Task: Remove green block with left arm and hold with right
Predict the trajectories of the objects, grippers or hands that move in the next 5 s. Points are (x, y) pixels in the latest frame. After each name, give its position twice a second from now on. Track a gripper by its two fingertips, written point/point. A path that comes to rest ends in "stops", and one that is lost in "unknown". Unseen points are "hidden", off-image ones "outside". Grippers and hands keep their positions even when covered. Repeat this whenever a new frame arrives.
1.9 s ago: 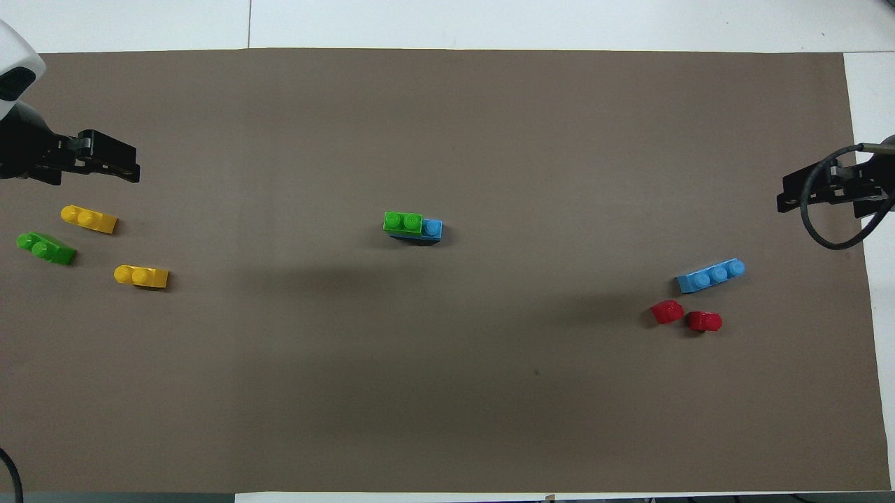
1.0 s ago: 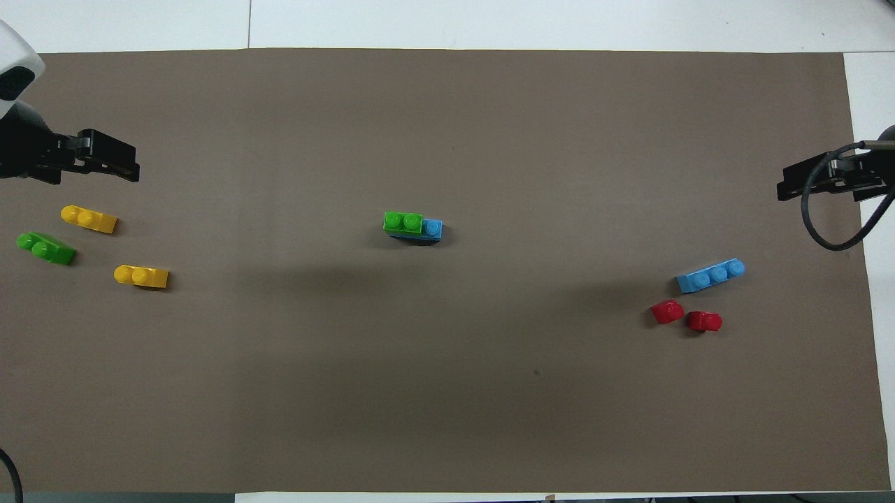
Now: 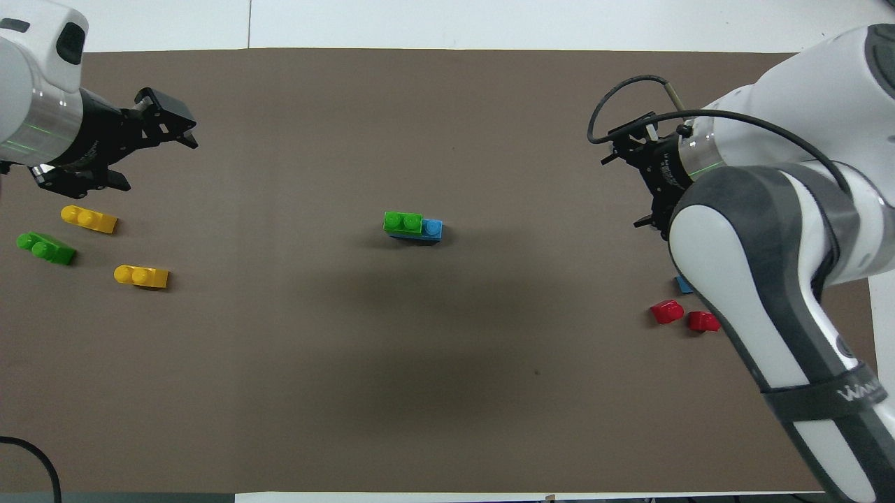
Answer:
green block: (403, 222) (403, 222) (403, 222) (403, 222) (403, 222) (403, 222) (403, 222) (401, 222) (399, 223) (399, 220) (372, 203)
robot's left gripper: (186, 141)/(123, 180) (264, 146)/(228, 207) (319, 166)/(305, 234) (379, 192)/(373, 254) (393, 197)/(396, 255) (392, 203)/(399, 255) (392, 202)/(398, 253) (387, 195)/(394, 246) (386, 197)/(390, 241) (390, 212)/(391, 230) (360, 195)/(362, 215)
robot's right gripper: (643, 218)/(611, 163) (546, 221)/(541, 168) (502, 232)/(498, 180) (471, 230)/(469, 184) (455, 244)/(454, 194) (445, 254)/(443, 206) (440, 249)/(439, 209) (434, 236)/(434, 218) stops

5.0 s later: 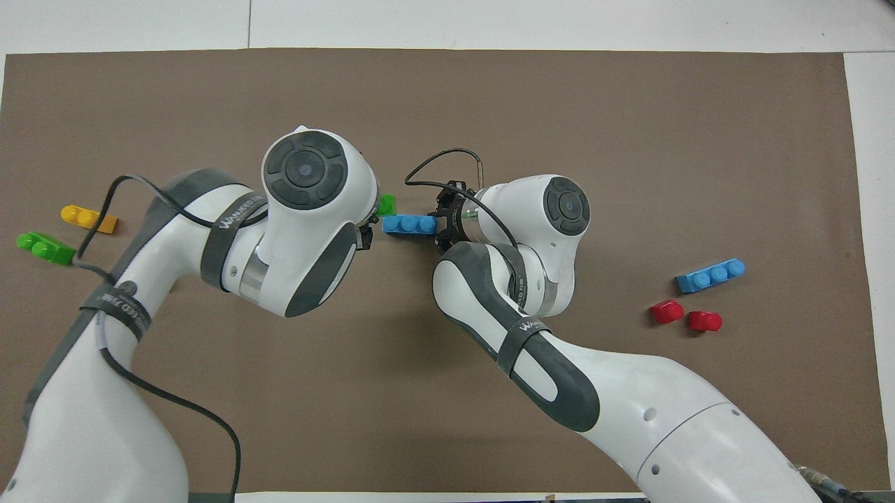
green block: (376, 204) (301, 190) (206, 177) (153, 175) (164, 179) stops
blue block: (411, 225) (502, 195) (642, 188) (657, 212) (652, 219) (646, 222) stops
robot's left gripper: (364, 196)/(366, 216) (294, 178)/(293, 200) (199, 165)/(193, 186) (148, 161)/(142, 180) (159, 165)/(152, 183) (155, 169)/(149, 186) (154, 171)/(148, 189) (161, 155)/(144, 199) (145, 131)/(118, 174) (123, 135)/(71, 163) (128, 140)/(63, 159)
robot's right gripper: (433, 234)/(433, 216) (471, 205)/(470, 186) (662, 197)/(658, 177) (676, 220)/(672, 202) (670, 226)/(667, 208) (663, 230)/(659, 210) (687, 230)/(674, 180) (748, 240)/(711, 192) (794, 263)/(727, 237) (841, 244)/(766, 236) (842, 238)/(766, 231)

